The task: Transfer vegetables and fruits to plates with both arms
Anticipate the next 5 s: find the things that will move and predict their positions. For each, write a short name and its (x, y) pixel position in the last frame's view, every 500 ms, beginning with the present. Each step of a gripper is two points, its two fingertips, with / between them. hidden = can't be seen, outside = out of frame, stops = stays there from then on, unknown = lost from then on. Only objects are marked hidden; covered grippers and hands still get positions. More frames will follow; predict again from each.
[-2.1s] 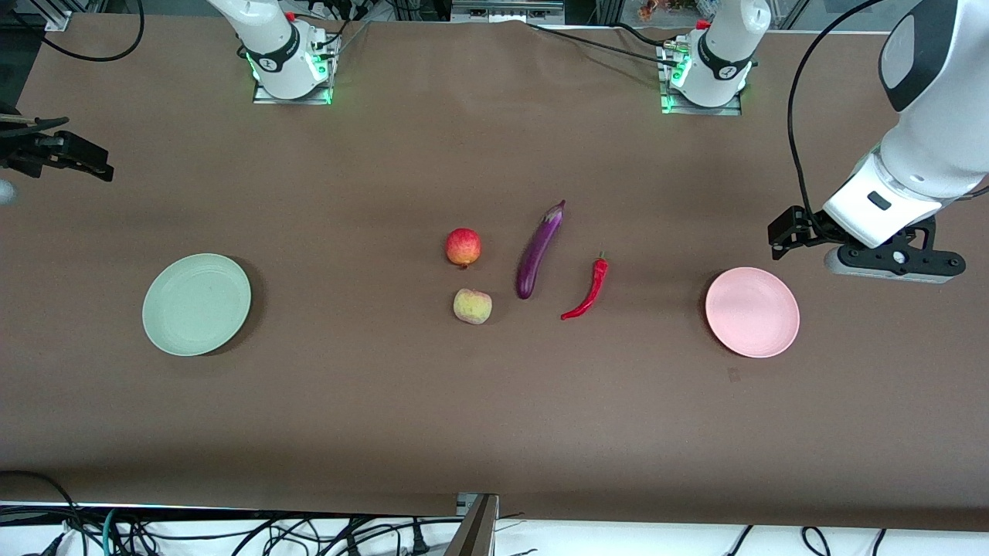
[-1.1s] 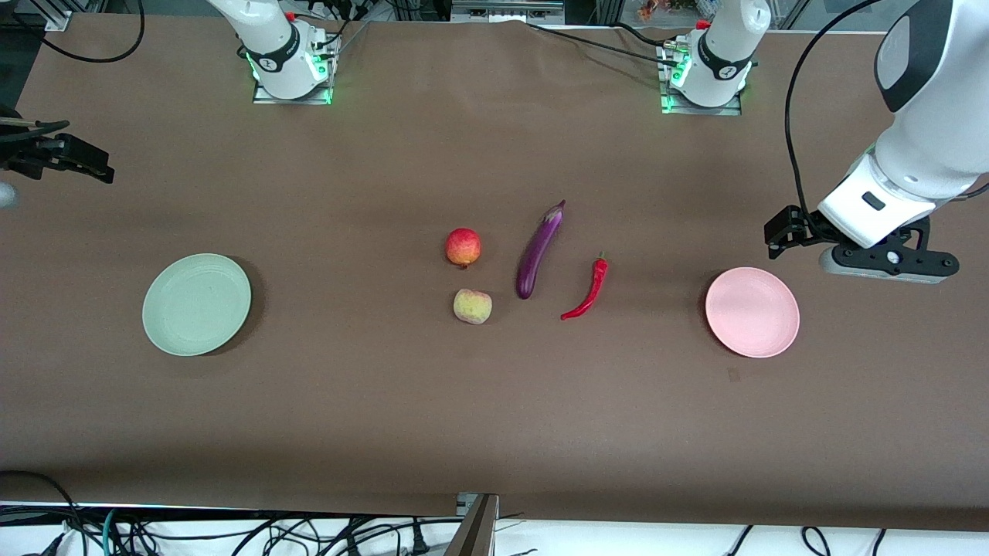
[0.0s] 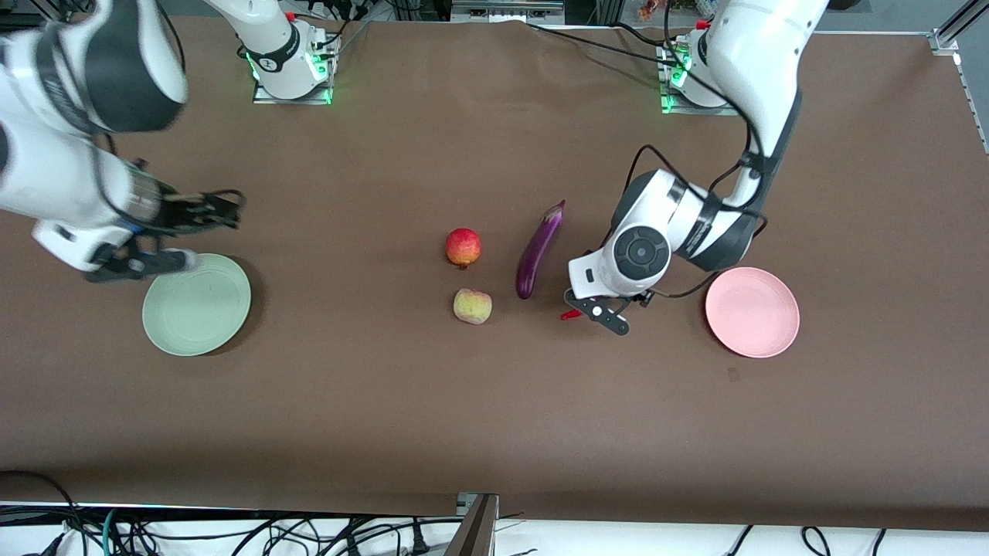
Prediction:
red pomegranate: (462, 247) (462, 247) (462, 247) (462, 247) (462, 247) (462, 247) (461, 250) (393, 264) (289, 283) (185, 303) (181, 306)
red chili pepper: (589, 290) (589, 290) (589, 290) hidden hidden (756, 326) stops
robot's left gripper: (592, 270)/(629, 293) (574, 276)/(605, 299) (591, 286)/(600, 293) (662, 277)/(667, 281) (772, 305)/(778, 311) (769, 326)/(773, 332) (774, 319)/(789, 346) (756, 290)/(781, 330) (667, 260)/(702, 292) (526, 234)/(569, 246) (512, 252)/(550, 262)
robot's right gripper: (175, 231)/(230, 224) (299, 258)/(349, 258) (417, 256)/(460, 264) (444, 250)/(484, 256) (446, 247)/(486, 252) (443, 247)/(482, 249) (443, 249)/(476, 249) (369, 267)/(405, 267) (221, 295)/(260, 292) (155, 297)/(193, 297) (160, 305)/(197, 305)

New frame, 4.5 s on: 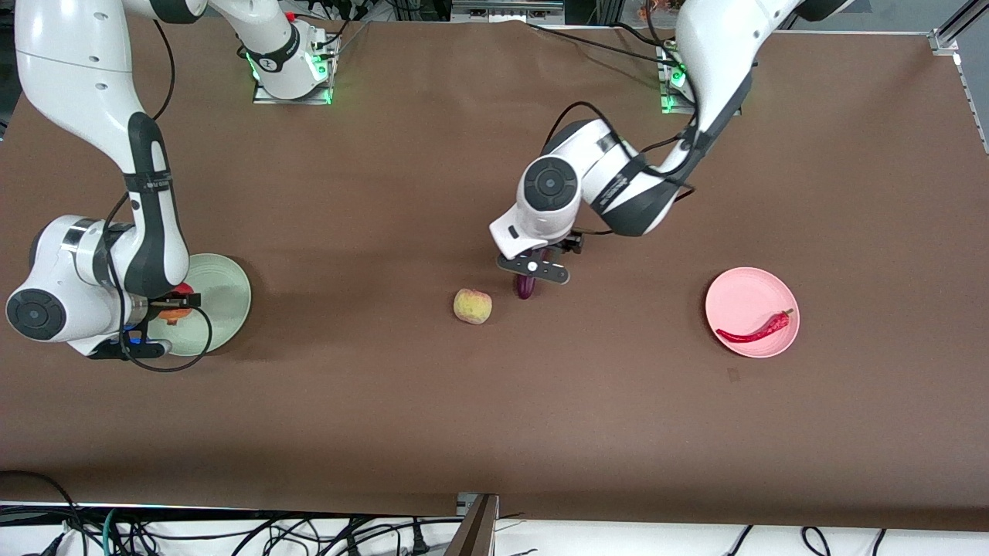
yellow-pink peach: (473, 306) (473, 306) (473, 306) (473, 306) (473, 306) (473, 306) (473, 306) (473, 306) (459, 311) (395, 317) (276, 312)
purple eggplant: (539, 250) (542, 253) (545, 256) hidden hidden hidden (760, 292) stops
robot's left gripper: (522, 236)/(564, 247) (512, 252)/(550, 262) (528, 260)/(543, 264) (565, 253)/(583, 256) (693, 284)/(710, 294) (750, 288)/(761, 301) (742, 288)/(756, 306) (753, 283)/(783, 319) (735, 265)/(785, 292) (773, 259)/(834, 272) (820, 209)/(881, 213)
robot's right gripper: (155, 298)/(192, 298) (160, 305)/(197, 305) (163, 312)/(208, 311) (231, 305)/(275, 303) (326, 296)/(368, 301) (417, 293)/(459, 300) (449, 293)/(489, 299) (454, 301)/(493, 306) (455, 304)/(488, 308) (376, 311)/(414, 312) (243, 308)/(282, 300)

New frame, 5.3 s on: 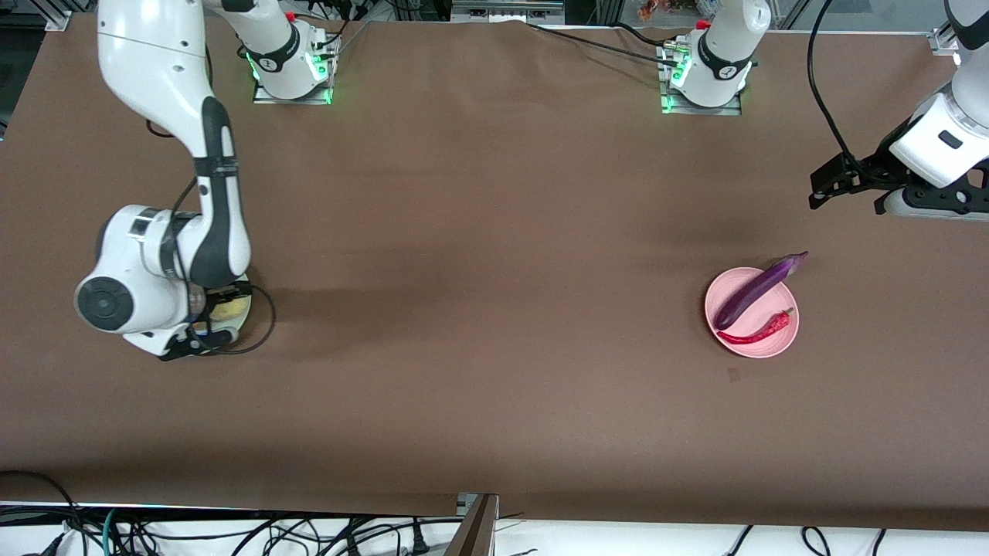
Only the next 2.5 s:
robot's right gripper: (202, 302)/(240, 292) (187, 301)/(225, 290) (180, 306)/(223, 295) (197, 304)/(240, 299) (166, 251)/(215, 252) (91, 169)/(152, 169)

